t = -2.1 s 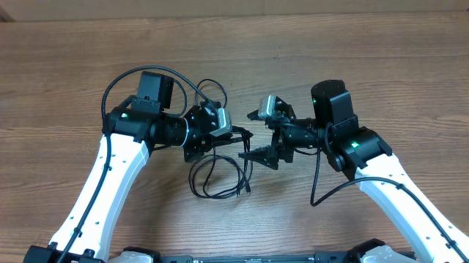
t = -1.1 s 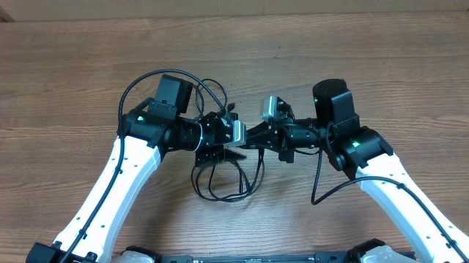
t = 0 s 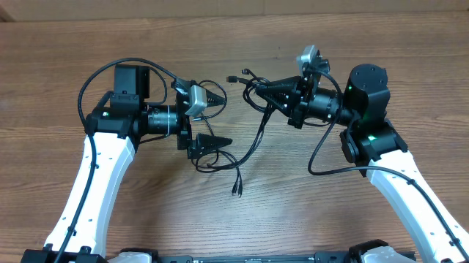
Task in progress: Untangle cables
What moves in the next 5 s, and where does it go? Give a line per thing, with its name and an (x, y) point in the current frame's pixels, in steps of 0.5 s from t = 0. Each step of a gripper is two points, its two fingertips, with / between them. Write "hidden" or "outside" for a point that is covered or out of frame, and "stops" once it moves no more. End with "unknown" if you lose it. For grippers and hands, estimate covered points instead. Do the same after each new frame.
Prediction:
tangled black cables: (236, 132) (234, 127) (230, 129) (226, 130) (227, 131) (226, 131) (223, 132) (222, 134) (221, 139) (219, 143) (220, 145)
robot's left gripper: (226, 102)/(230, 140) (232, 95)/(230, 139) (233, 85)/(234, 128) (242, 83)/(245, 120) (244, 101)/(244, 102) (243, 100)/(243, 100) (237, 95)/(237, 96) (230, 90)/(230, 90) (227, 106)/(227, 106) (223, 112)/(223, 112) (224, 114)/(225, 114)
robot's right gripper: (260, 88)/(260, 88) (259, 80)/(259, 80) (249, 87)/(249, 87) (244, 90)/(244, 90) (244, 89)/(244, 89) (247, 94)/(248, 93) (250, 104)/(252, 103) (253, 117)/(254, 116) (252, 127)/(259, 121) (246, 135)/(266, 121) (251, 129)/(263, 121)

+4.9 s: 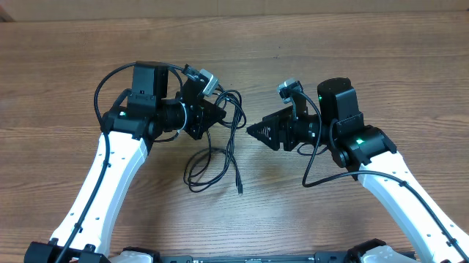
robot's left gripper: (224, 113)/(224, 113) (237, 121)/(237, 121) (237, 120)/(237, 121) (237, 115)/(238, 115) (237, 113)/(237, 113) (236, 118)/(236, 118) (228, 122)/(228, 122) (237, 126)/(237, 126) (243, 123)/(243, 123) stops
robot's right gripper: (250, 130)/(262, 121) (252, 128)/(261, 121) (257, 125)/(257, 125) (259, 132)/(259, 132) (259, 140)/(268, 136) (254, 139)/(271, 131) (255, 134)/(267, 127) (251, 132)/(264, 124) (252, 131)/(264, 124) (258, 127)/(259, 127) (259, 127)/(259, 127)

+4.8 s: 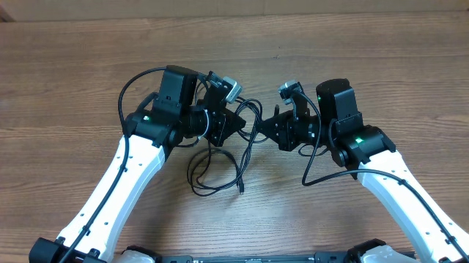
robot's left gripper: (244, 123)/(244, 123) (240, 116)/(241, 116) (234, 109)/(234, 110) (236, 126)/(237, 126) (242, 128)/(242, 128) (237, 121)/(238, 121) (234, 121)/(235, 121) (237, 123)/(237, 123) (238, 124)/(238, 124) (238, 124)/(238, 124) (230, 120)/(230, 120)
robot's right gripper: (259, 127)/(259, 127) (259, 134)/(259, 134) (254, 141)/(255, 141) (247, 133)/(266, 123) (255, 128)/(259, 126) (257, 133)/(260, 132) (248, 133)/(267, 123) (252, 125)/(260, 120) (253, 120)/(261, 116) (253, 120)/(253, 120) (250, 121)/(250, 121)

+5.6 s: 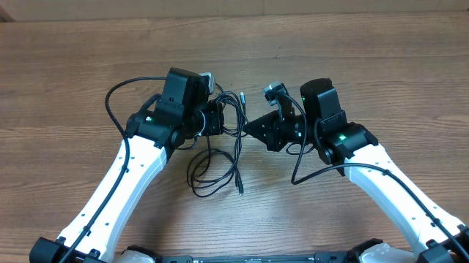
tangled black cables: (219, 144) (218, 142) (219, 139) (221, 143) (223, 147) (225, 150) (224, 150) (224, 150) (226, 147) (228, 147) (227, 151)
robot's left gripper: (221, 117)/(221, 117) (216, 115)/(216, 115) (210, 113)/(211, 113) (212, 117)/(213, 116) (229, 123)/(229, 123) (233, 125)/(233, 125) (233, 125)/(233, 125) (225, 122)/(225, 122) (214, 117)/(214, 117) (222, 124)/(222, 124) (226, 128)/(226, 128)
robot's right gripper: (246, 129)/(246, 129) (246, 134)/(246, 134) (246, 134)/(246, 134) (244, 136)/(249, 132) (244, 129)/(257, 121) (250, 121)/(252, 120) (251, 122)/(251, 122) (251, 126)/(251, 126) (251, 128)/(251, 128) (248, 129)/(257, 123) (249, 121)/(257, 115)

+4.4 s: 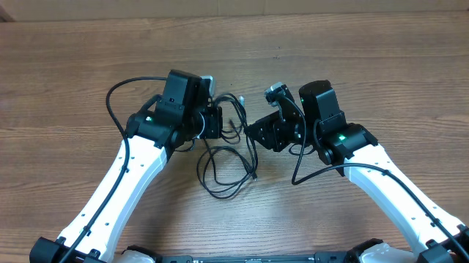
robot's left gripper: (219, 121)/(219, 121) (224, 130)/(225, 130) (227, 127)/(227, 127) (226, 126)/(226, 126) (212, 121)/(212, 121) (222, 127)/(222, 127) (228, 132)/(228, 132) (231, 133)/(231, 133) (230, 133)/(230, 133) stops
robot's right gripper: (247, 130)/(256, 125) (249, 121)/(258, 115) (250, 120)/(254, 118) (251, 121)/(251, 121) (251, 127)/(251, 127) (246, 131)/(255, 122) (247, 124)/(252, 119) (249, 125)/(252, 121) stops

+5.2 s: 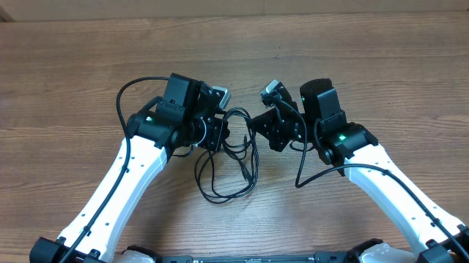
tangled black cables: (229, 156) (224, 151) (223, 148) (225, 147) (227, 151) (228, 155) stops
robot's left gripper: (226, 133)/(227, 133) (211, 127)/(211, 127) (204, 125)/(204, 125) (200, 127)/(200, 126) (203, 128)/(203, 129) (204, 128)/(204, 129) (217, 125)/(217, 125) (217, 125)/(217, 125) (216, 127)/(217, 127) stops
robot's right gripper: (250, 124)/(251, 124) (250, 126)/(250, 126) (252, 131)/(252, 131) (250, 134)/(255, 129) (249, 135)/(256, 127) (245, 131)/(255, 119) (245, 130)/(254, 120) (247, 129)/(252, 124) (245, 129)/(245, 129) stops

